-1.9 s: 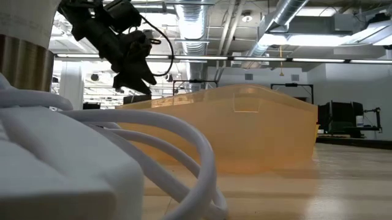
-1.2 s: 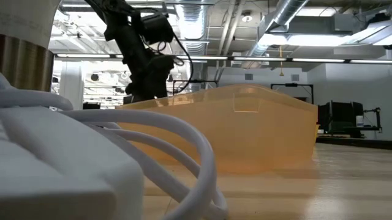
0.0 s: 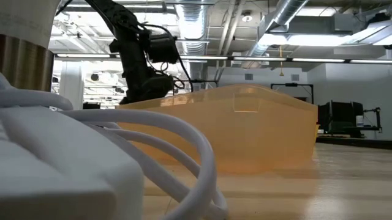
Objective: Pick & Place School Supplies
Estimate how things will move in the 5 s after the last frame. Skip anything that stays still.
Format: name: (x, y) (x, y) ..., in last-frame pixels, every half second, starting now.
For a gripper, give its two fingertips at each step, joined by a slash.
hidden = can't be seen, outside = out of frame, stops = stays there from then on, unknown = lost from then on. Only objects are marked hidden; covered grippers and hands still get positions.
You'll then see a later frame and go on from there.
robot's left gripper: (147, 130)/(157, 127) (161, 136)/(171, 134) (158, 140)/(165, 139) (157, 150)/(158, 150) (175, 101)/(176, 101) (123, 55)/(123, 53) outside outside outside outside (89, 100)/(89, 94)

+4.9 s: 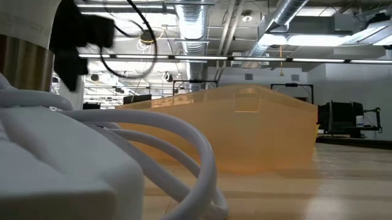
robot's left gripper: (72, 90)/(69, 82) (147, 103)/(149, 101) (161, 100)/(162, 97) (170, 104)/(170, 103) (174, 119)/(174, 119) (174, 125)/(174, 125) (181, 132)/(181, 132) (165, 149)/(165, 149) (173, 135)/(173, 135) (176, 143)/(176, 143) (170, 152)/(170, 152)
robot's right gripper: outside outside outside (230, 5)/(233, 8) (234, 13)/(236, 16) stops

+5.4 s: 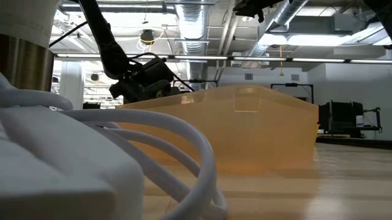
robot's left gripper: (169, 155)/(169, 155) (168, 155)/(168, 155) (135, 155)/(135, 155) (142, 128)/(142, 128) (152, 120)/(152, 120) (155, 104)/(155, 104) (157, 100)/(157, 100) (168, 126)/(168, 126) (171, 138)/(171, 138) (165, 143)/(165, 143) (161, 134)/(161, 134)
robot's right gripper: (233, 10)/(235, 13) (236, 11)/(238, 14) (238, 10)/(240, 14) (237, 9)/(239, 12) (234, 34)/(234, 34) (223, 60)/(223, 60) (215, 61)/(215, 61) stops

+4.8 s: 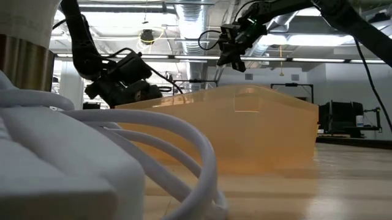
robot's left gripper: (154, 149)/(154, 149) (168, 129)/(168, 129) (171, 137)/(171, 137) (179, 137)/(179, 137) (174, 139)/(174, 139) (168, 149)/(168, 149) (168, 153)/(168, 153) (168, 154)/(168, 154) (168, 150)/(168, 150) (159, 152)/(159, 152) (169, 144)/(169, 144)

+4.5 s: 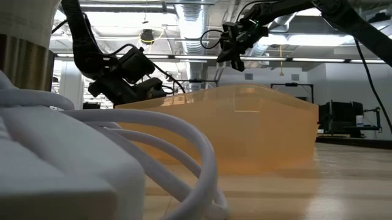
robot's left gripper: (159, 152)/(159, 152) (169, 144)/(169, 144) (174, 133)/(174, 133) (176, 82)/(176, 82) (153, 33)/(153, 33) (150, 27)/(150, 27) (150, 27)/(150, 27) (150, 27)/(150, 27) (150, 28)/(150, 28) (150, 31)/(150, 31) (150, 32)/(150, 32)
robot's right gripper: (217, 61)/(217, 61) (217, 61)/(217, 61) (218, 58)/(218, 58) (219, 59)/(219, 59) (190, 79)/(190, 79) (183, 112)/(183, 112) (181, 124)/(181, 124) (173, 132)/(173, 132) (181, 136)/(181, 136) (175, 127)/(175, 127) (177, 136)/(177, 136)

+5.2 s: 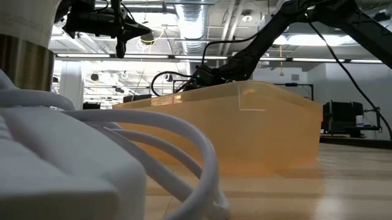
robot's right gripper: (177, 136)/(177, 136) (178, 142)/(178, 142) (192, 148)/(192, 148) (191, 145)/(191, 145) (189, 133)/(189, 133) (171, 114)/(171, 114) (171, 132)/(171, 132) (175, 138)/(175, 138) (179, 140)/(179, 140) (180, 142)/(180, 142) (181, 143)/(181, 143)

